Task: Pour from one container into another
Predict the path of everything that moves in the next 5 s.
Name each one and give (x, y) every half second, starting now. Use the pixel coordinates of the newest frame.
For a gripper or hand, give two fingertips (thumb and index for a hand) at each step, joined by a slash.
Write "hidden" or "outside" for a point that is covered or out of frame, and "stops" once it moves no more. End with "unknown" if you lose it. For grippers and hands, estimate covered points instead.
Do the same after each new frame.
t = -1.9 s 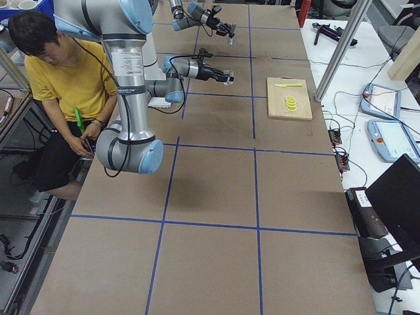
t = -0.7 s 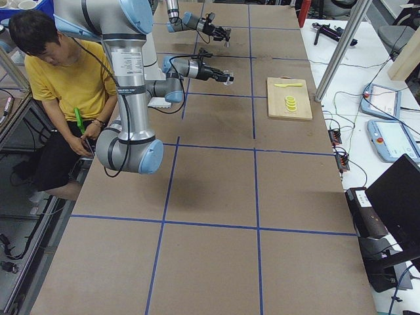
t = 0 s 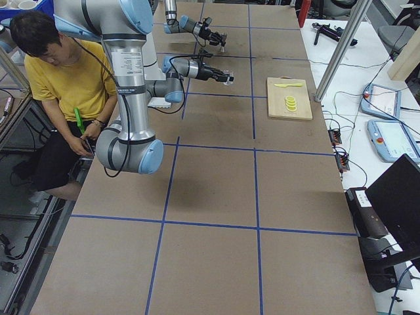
robot's left gripper: (222, 48)/(221, 49) (221, 49)/(220, 51) (220, 51)/(220, 53) (220, 51)/(219, 53) (220, 51)/(220, 53) (220, 51)/(220, 52) (220, 51)/(220, 53) (221, 51)/(219, 53) (221, 47)/(219, 52) (223, 39)/(220, 45) (223, 35)/(220, 40)

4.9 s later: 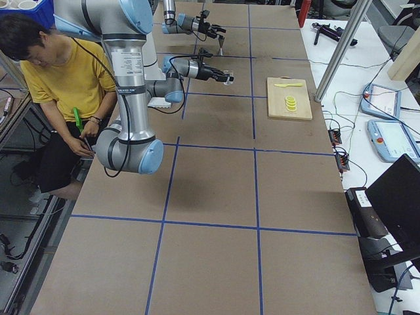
hand on the left: (89, 147)/(94, 154) (89, 147)/(92, 155) (88, 147)/(91, 156) (85, 143)/(87, 151) (70, 111)/(69, 114) (55, 78)/(50, 77) (54, 72)/(48, 70) (53, 72)/(48, 70) (53, 72)/(47, 70) (62, 102)/(58, 102) (76, 147)/(75, 150)
robot's left gripper: (223, 36)/(220, 41) (224, 29)/(220, 34) (232, 26)/(226, 32) (248, 23)/(240, 31) (261, 9)/(253, 17) outside outside outside outside outside/(231, 3) (232, 2)/(229, 7)

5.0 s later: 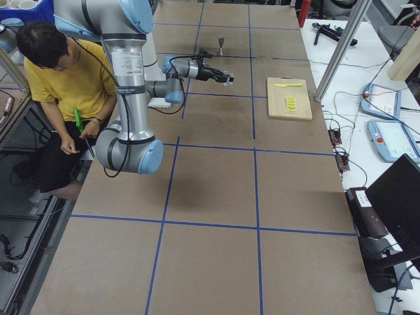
small clear glass cup: (228, 78) (226, 91) (223, 104) (219, 121) (215, 137) (214, 142) (213, 146) stops
robot's right gripper: (230, 77)/(233, 80) (229, 84)/(232, 88) (226, 105)/(228, 112) (223, 130)/(225, 137) (218, 134)/(220, 141) (217, 140)/(218, 147) (217, 142)/(218, 149) (217, 142)/(218, 149) (215, 139)/(217, 152) stops

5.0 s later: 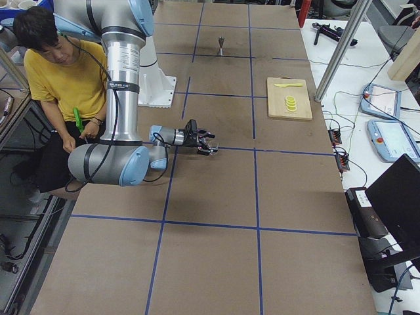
hand on the left: (75, 146)/(72, 152) (75, 146)/(72, 152) (74, 145)/(71, 151) (74, 145)/(71, 151) (74, 144)/(72, 150) (75, 143)/(72, 150) (74, 135)/(74, 143) (74, 120)/(76, 132) (75, 118)/(77, 131) (77, 120)/(78, 132) (79, 121)/(78, 133)
robot's right gripper: (215, 138)/(218, 151) (216, 139)/(218, 152) (218, 135)/(220, 147) (232, 132)/(235, 145) (249, 152)/(254, 166) (247, 178)/(255, 196) (235, 196)/(240, 219) (221, 206)/(222, 230) (219, 207)/(219, 231) stops

